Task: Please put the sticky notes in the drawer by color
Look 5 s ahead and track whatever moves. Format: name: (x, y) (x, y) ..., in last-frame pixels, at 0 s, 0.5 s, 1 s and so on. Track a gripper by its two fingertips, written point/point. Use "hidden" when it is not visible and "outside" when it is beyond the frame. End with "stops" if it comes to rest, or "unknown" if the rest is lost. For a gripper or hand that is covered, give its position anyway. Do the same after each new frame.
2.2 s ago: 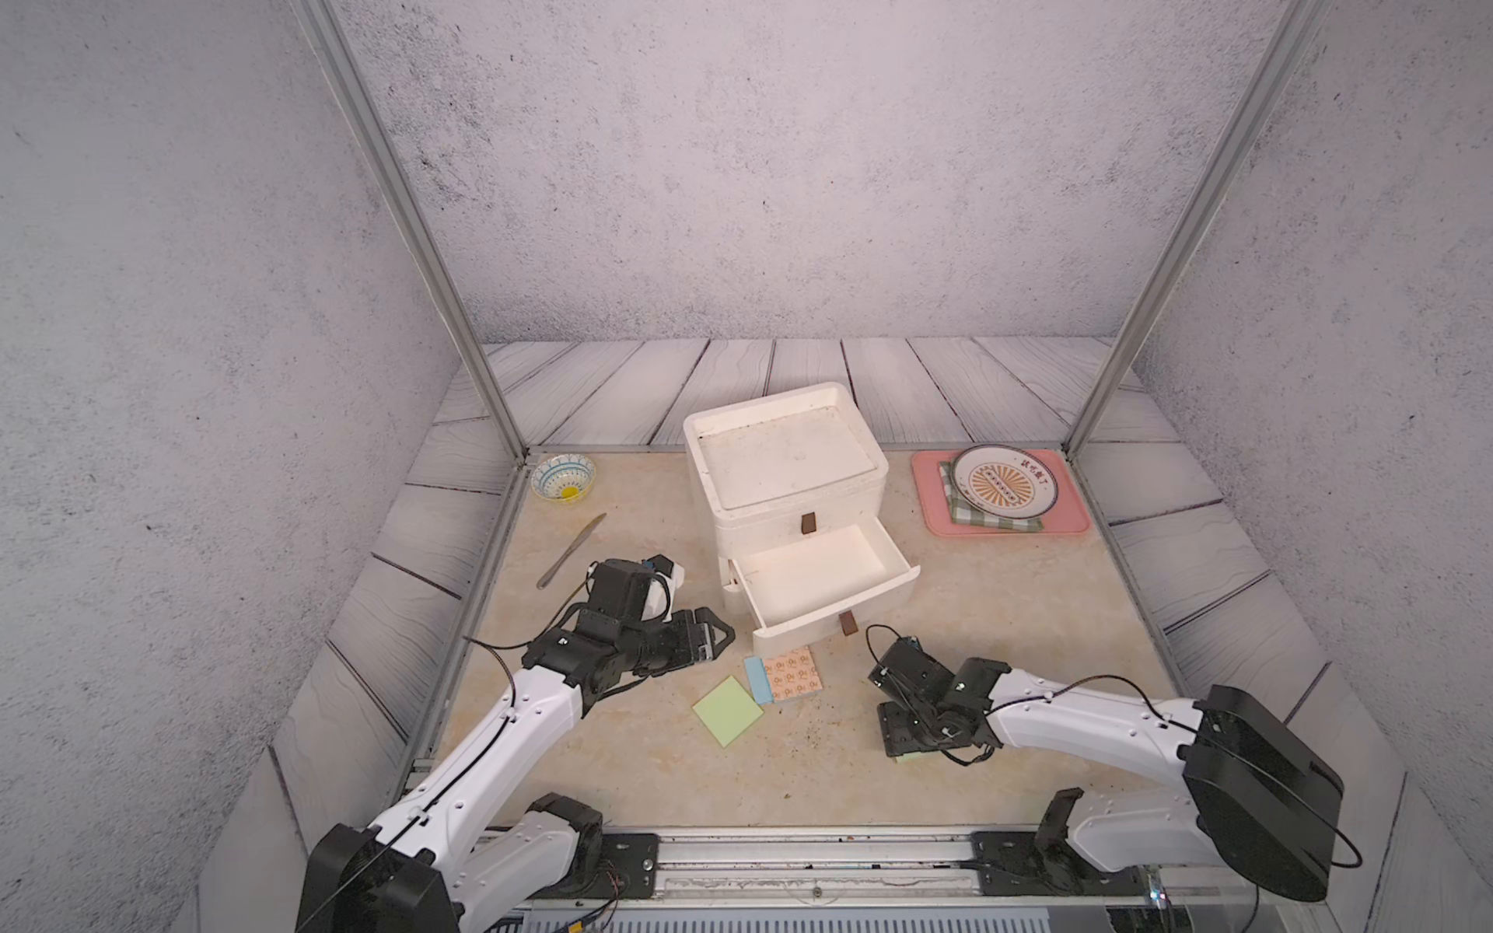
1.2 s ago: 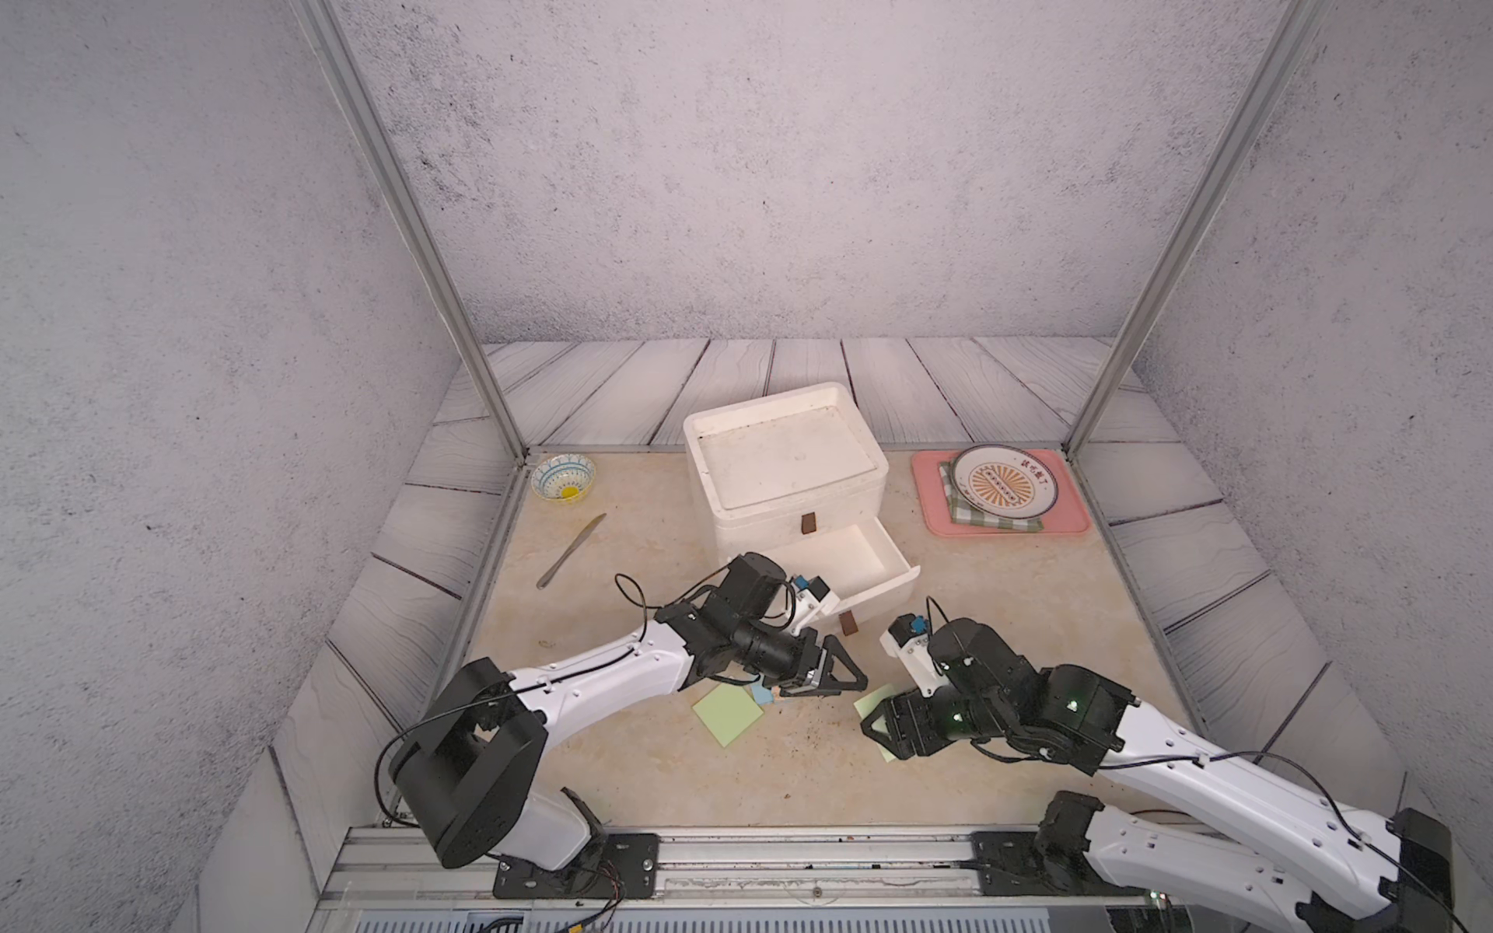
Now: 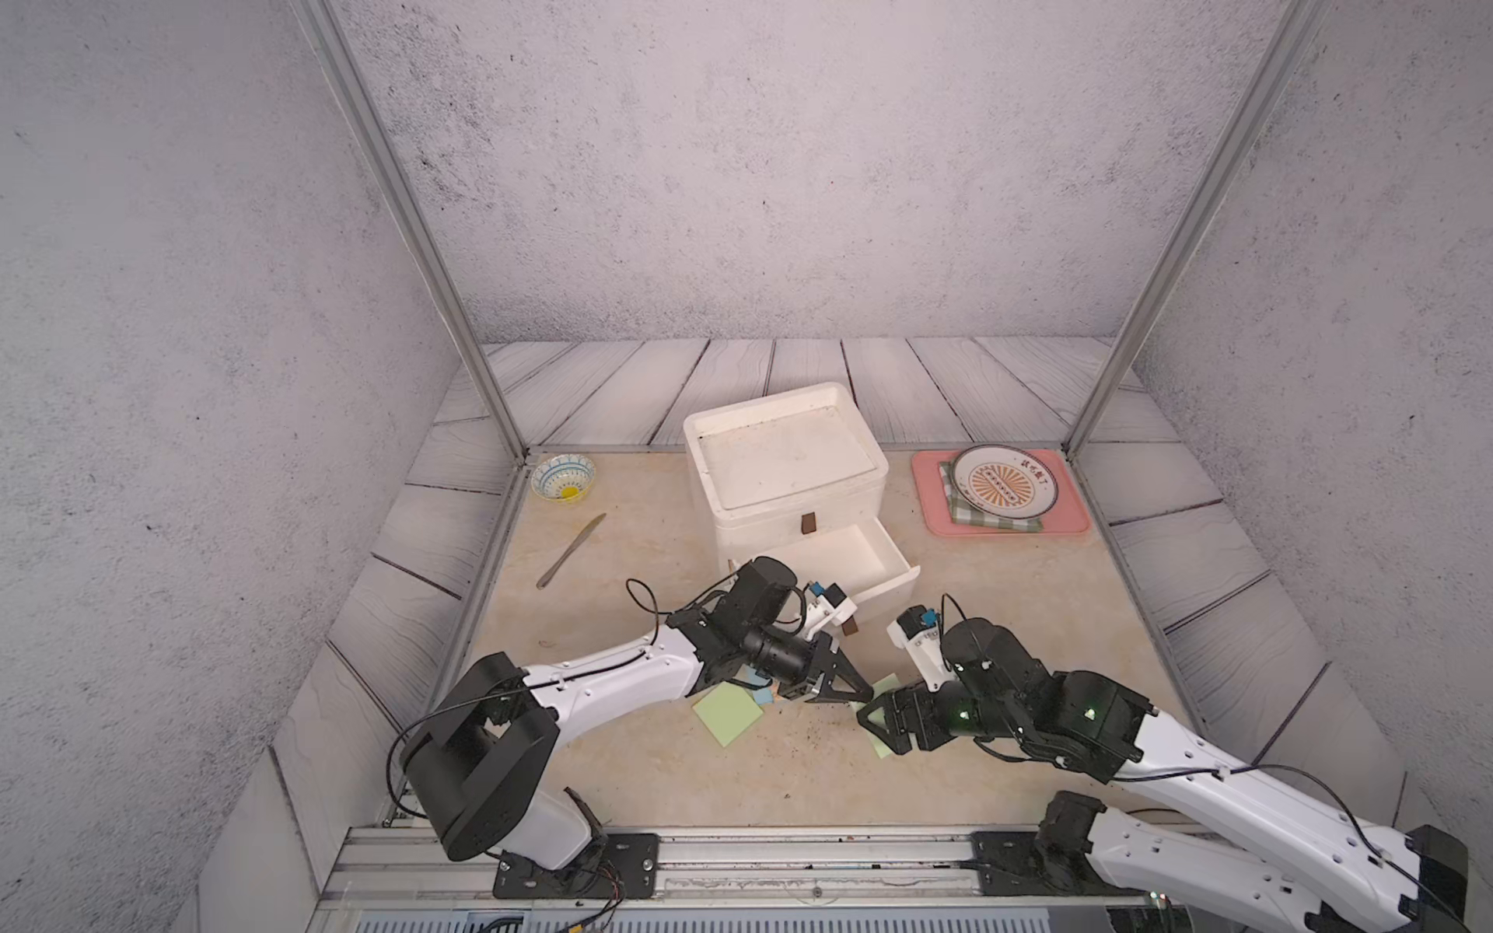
green sticky note pad: (887, 716) (834, 589) (800, 577) (781, 592) stops
robot's left gripper: (870, 695)/(872, 694) (800, 544)/(803, 543) (781, 563)/(806, 556) (677, 627)/(722, 624) (623, 687)/(677, 666) (585, 679)/(641, 645) stops
robot's right gripper: (859, 717)/(901, 700) (909, 687)/(960, 678) (901, 701)/(954, 692) (842, 715)/(892, 702) (747, 750)/(795, 712) (709, 751)/(757, 706) stops

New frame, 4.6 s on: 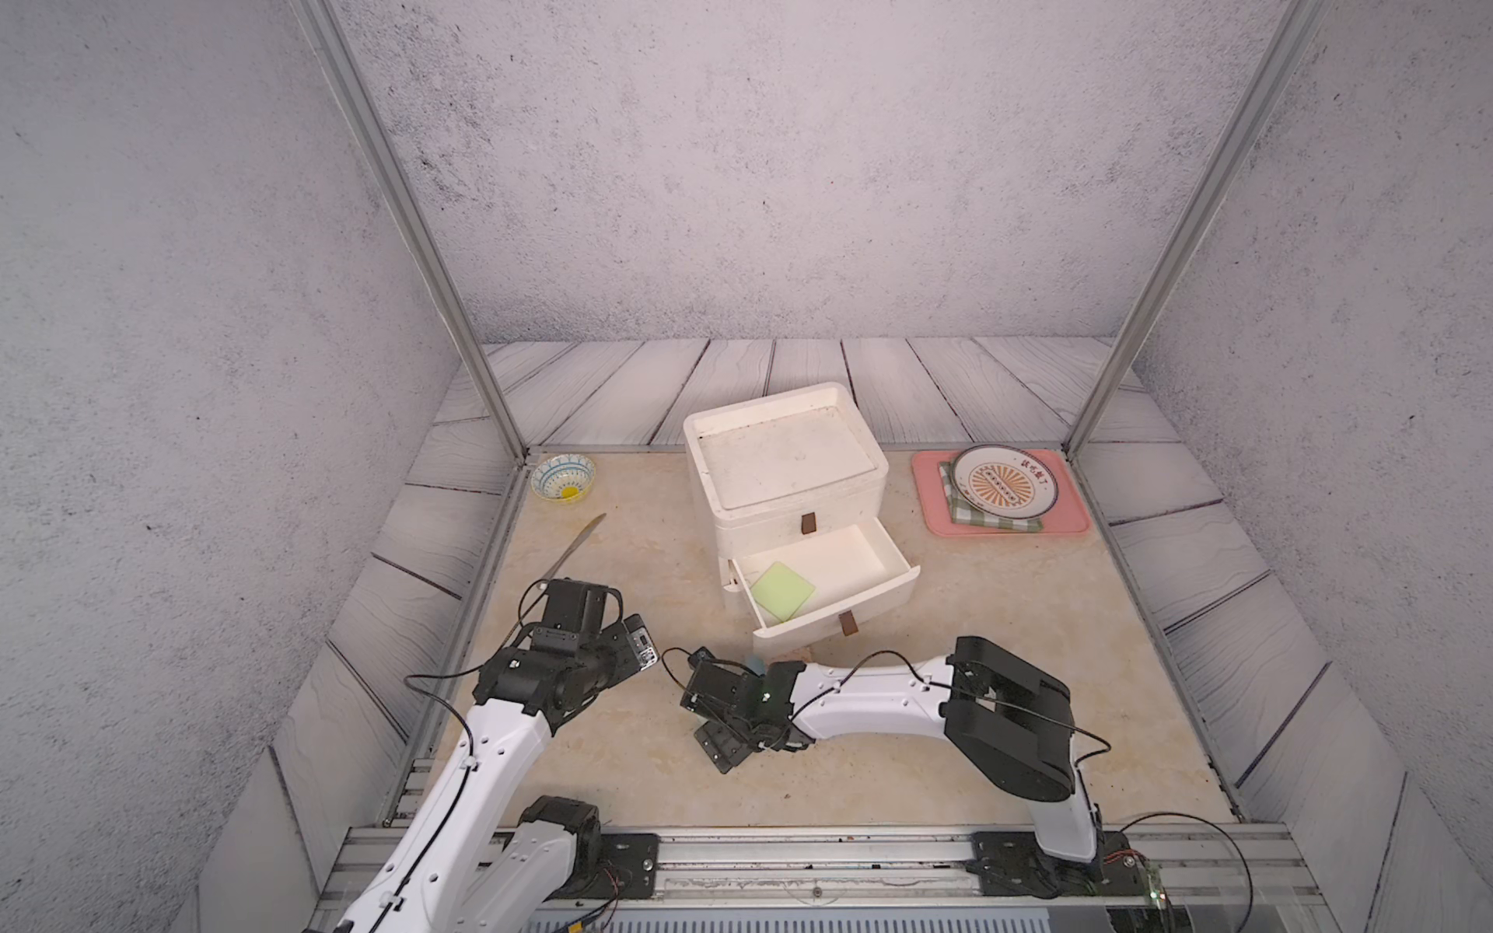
robot's left gripper: (594, 673)/(649, 642) (595, 673)/(650, 641) (596, 672)/(651, 641) (602, 670)/(656, 640) (604, 669)/(657, 639) (604, 668)/(657, 638) (603, 667)/(656, 637) (602, 667)/(656, 638) (606, 668)/(659, 638) (619, 666)/(671, 639) (648, 670)/(693, 644)
robot's right gripper: (712, 745)/(754, 708) (714, 743)/(754, 707) (710, 730)/(752, 694) (710, 741)/(757, 698) (707, 748)/(753, 704) (708, 756)/(753, 712) (712, 760)/(756, 718) (716, 753)/(757, 718) (732, 746)/(774, 711) (732, 728)/(775, 693) (765, 723)/(808, 694)

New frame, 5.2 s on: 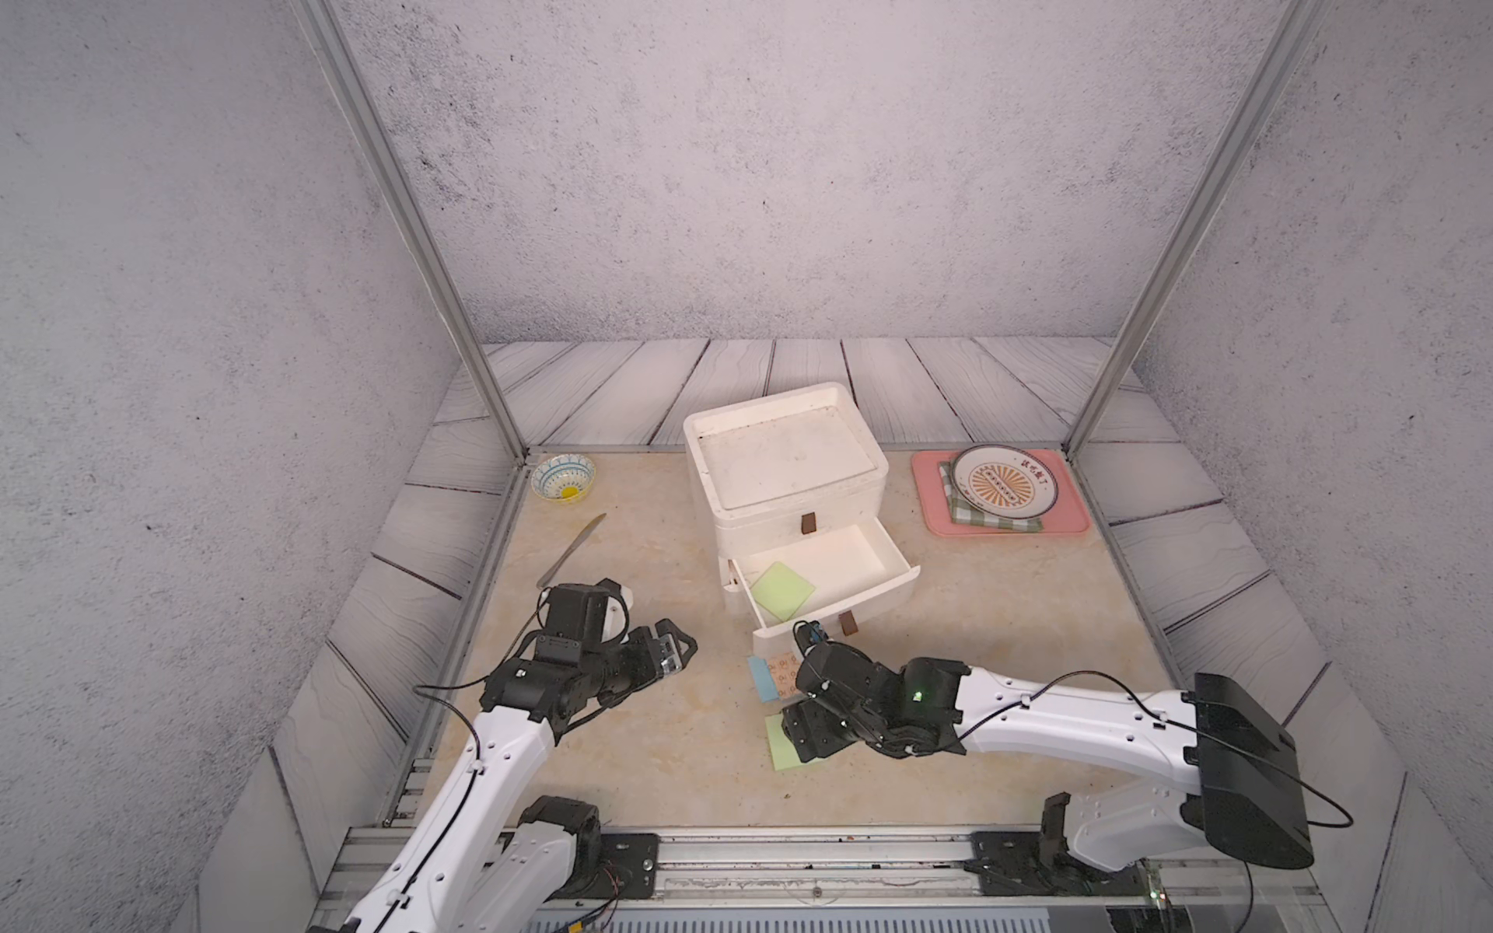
green sticky note pad: (793, 739) hidden hidden hidden hidden (817, 676) (813, 673) (810, 653) (810, 648) (807, 623) (814, 562)
robot's left gripper: (650, 670)/(695, 645) (648, 668)/(692, 644) (648, 668)/(692, 644) (647, 668)/(692, 644) (680, 653)/(712, 630) (732, 652)/(753, 635) (761, 651)/(779, 637) (783, 652)/(798, 641) (799, 644)/(802, 641) (787, 606)/(791, 602) (795, 546)/(799, 543)
robot's right gripper: (784, 730)/(833, 707) (765, 747)/(827, 729) (762, 749)/(819, 735) (775, 748)/(825, 732) (785, 711)/(837, 690) (800, 698)/(852, 674) (797, 697)/(848, 671) (789, 678)/(841, 653) (788, 672)/(842, 647) (845, 650)/(907, 636) (888, 671)/(951, 661)

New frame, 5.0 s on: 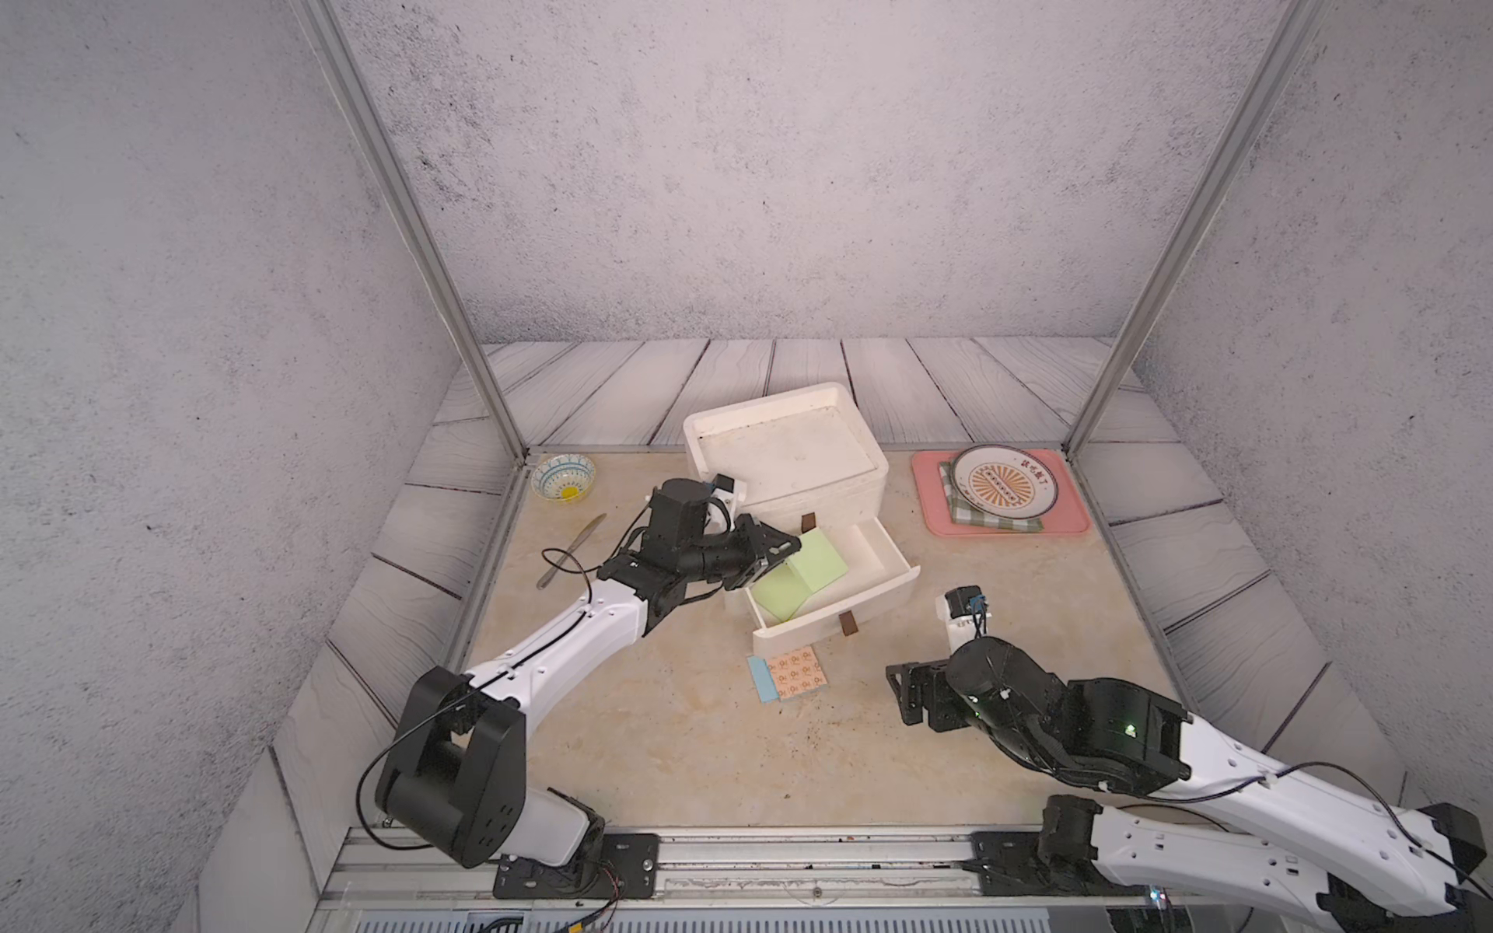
green sticky note pad: (781, 592) (781, 592) (781, 592) (781, 592) (781, 592) (781, 592) (773, 587) (761, 578) (761, 576) (761, 567) (758, 560)
green sticky note pad: (814, 562) (795, 564) (792, 585) (789, 596) (788, 597) (788, 597) (779, 592) (765, 583) (765, 581) (768, 567) (763, 560)
white drawer with brown tab: (824, 581) (824, 581) (824, 581) (824, 581) (824, 581) (824, 581) (816, 579) (805, 576) (802, 574) (800, 562) (795, 554)
robot's left gripper: (795, 546)/(799, 543) (774, 546)/(778, 543) (773, 556)/(785, 550) (740, 544)/(772, 536) (707, 448)/(758, 445) (750, 464)/(786, 460) (757, 472)/(791, 468) (742, 476)/(775, 471) (758, 474)/(789, 469) stops
robot's right gripper: (888, 671)/(951, 661) (892, 669)/(955, 660) (884, 671)/(946, 661) (876, 674)/(938, 664) (831, 668)/(882, 660) (813, 659)/(826, 657) (756, 641)/(770, 637) (760, 643)/(775, 637) (819, 626)/(835, 623) (820, 595)/(836, 592) (800, 574)/(815, 571)

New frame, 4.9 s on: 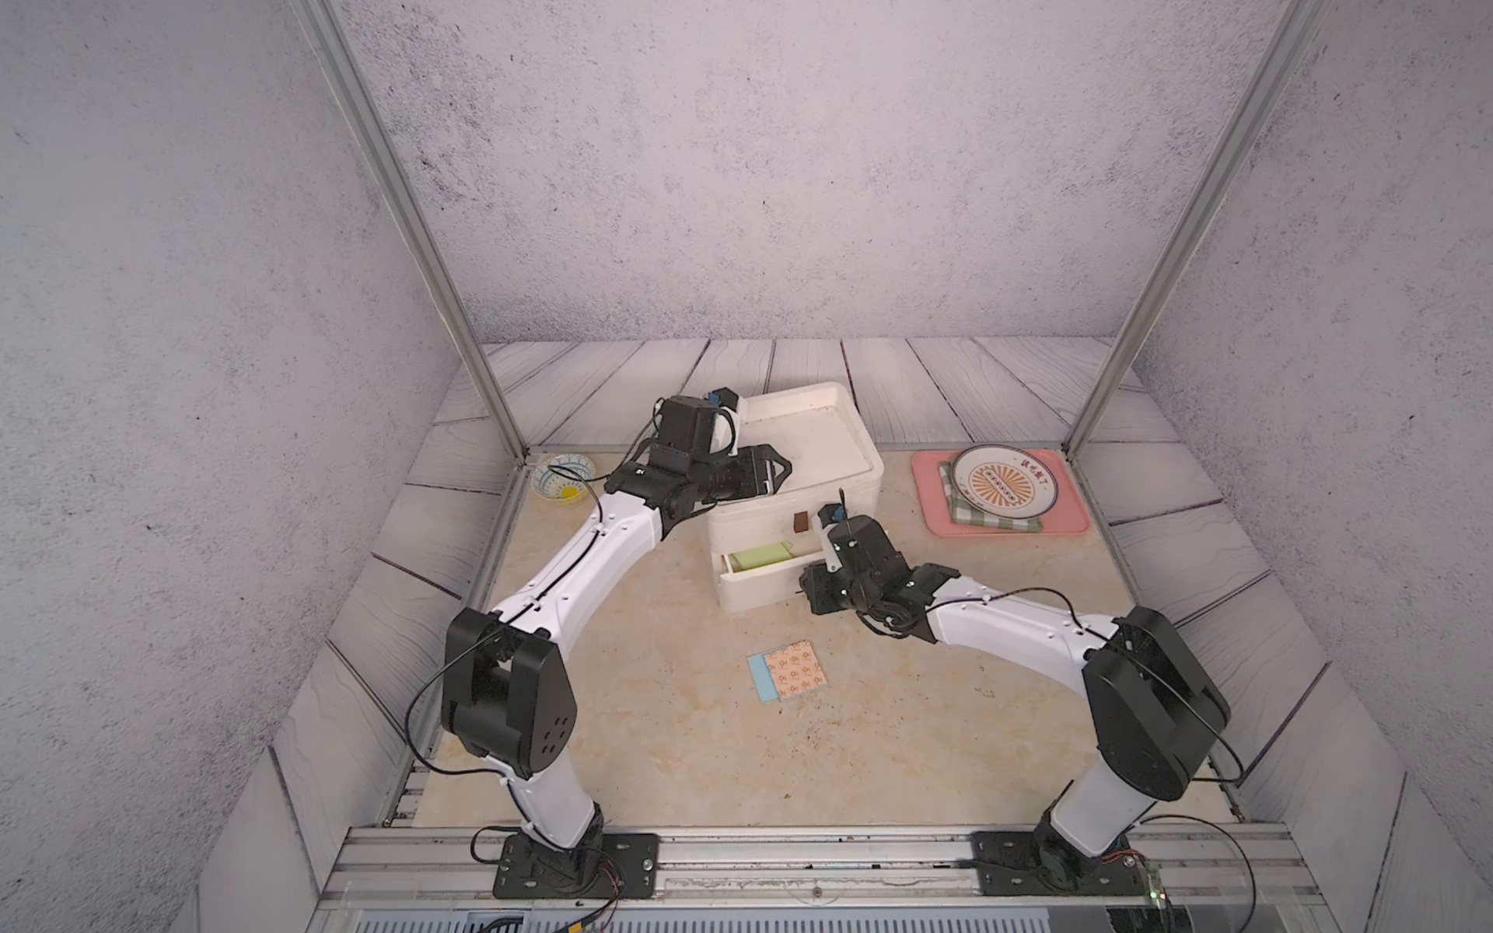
robot's right gripper: (801, 580)/(817, 578) (796, 555)/(816, 551) (804, 544)/(829, 540) (796, 563)/(831, 557) (792, 527)/(817, 523) (791, 539)/(812, 535) (785, 536)/(806, 531) (794, 534)/(796, 533) (805, 534)/(806, 534) (813, 531)/(815, 531) (845, 561)/(846, 560)

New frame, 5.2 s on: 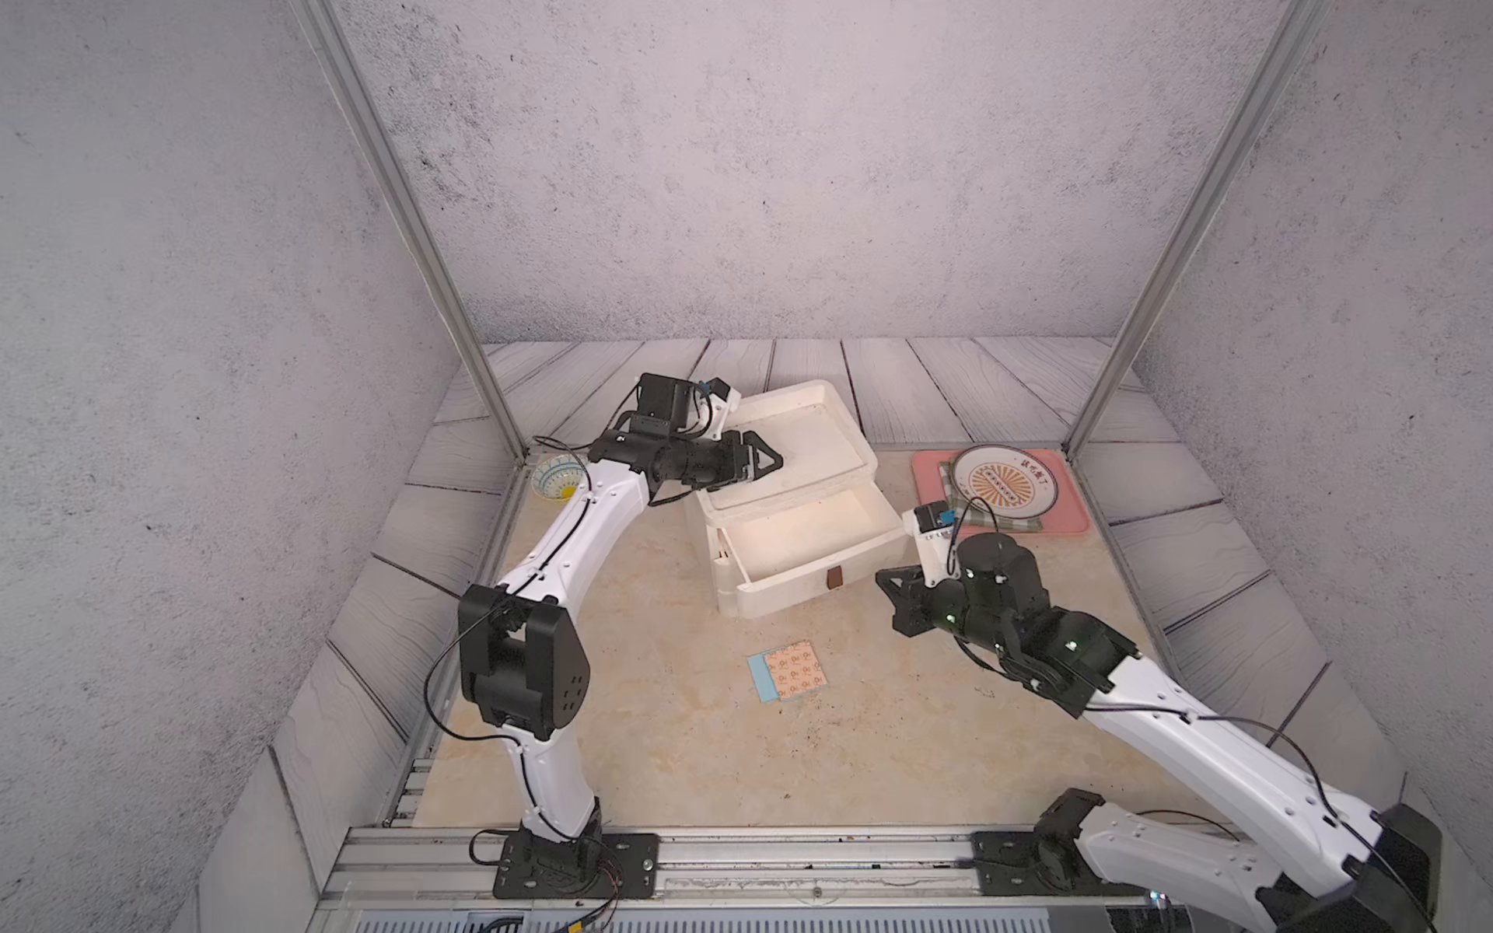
robot's left gripper: (754, 471)/(781, 463) (754, 471)/(781, 463) (754, 471)/(781, 463) (754, 471)/(781, 463) (754, 471)/(781, 463) (754, 474)/(782, 467) (681, 525)/(719, 519) (657, 637)/(693, 620) (662, 677)/(693, 655) (665, 668)/(696, 646) (671, 660)/(701, 639)
robot's right gripper: (877, 576)/(879, 576) (857, 591)/(880, 586) (820, 581)/(847, 576) (838, 582)/(839, 581) (859, 595)/(861, 594) (858, 628)/(882, 622) (818, 673)/(849, 661) (778, 656)/(815, 642) (782, 669)/(823, 663) (761, 680)/(815, 670) (766, 681)/(824, 672)

